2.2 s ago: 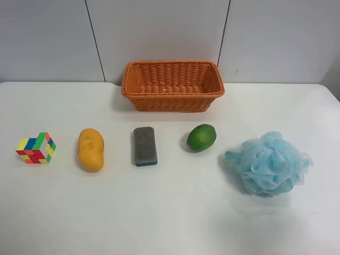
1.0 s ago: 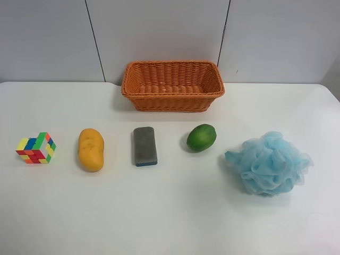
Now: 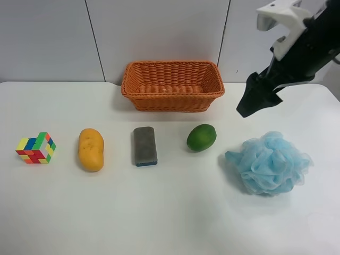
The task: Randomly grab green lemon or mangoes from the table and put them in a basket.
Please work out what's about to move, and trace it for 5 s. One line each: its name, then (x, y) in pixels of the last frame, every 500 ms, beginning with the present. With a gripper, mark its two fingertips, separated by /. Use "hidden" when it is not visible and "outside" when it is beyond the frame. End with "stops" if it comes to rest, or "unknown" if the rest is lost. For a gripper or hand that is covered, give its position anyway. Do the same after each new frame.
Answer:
green lemon: (201, 138) (201, 138) (201, 138) (201, 138) (201, 138) (202, 138) (202, 137) (198, 115) (194, 65) (189, 51) (180, 78)
black robot gripper: (243, 116)/(238, 109) (207, 132)/(203, 125) (196, 150)/(194, 137) (197, 147)/(195, 132) (192, 149)/(195, 132) (190, 150)/(195, 132) (191, 149)/(195, 133) (186, 127)/(189, 111) (179, 76)/(183, 62) (175, 61)/(178, 49) (168, 87)/(171, 76)

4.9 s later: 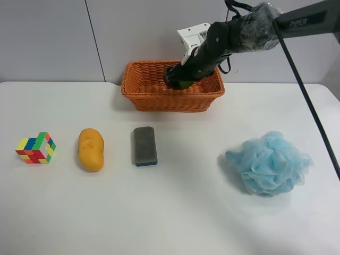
green lemon: (181, 78) (180, 80) (174, 83) (162, 81) (156, 80) stops
black robot gripper: (169, 87)/(171, 76) (167, 86)/(170, 75) (169, 78)/(171, 66) (175, 57)/(175, 46) (199, 7)/(195, 1) outside outside outside outside outside outside

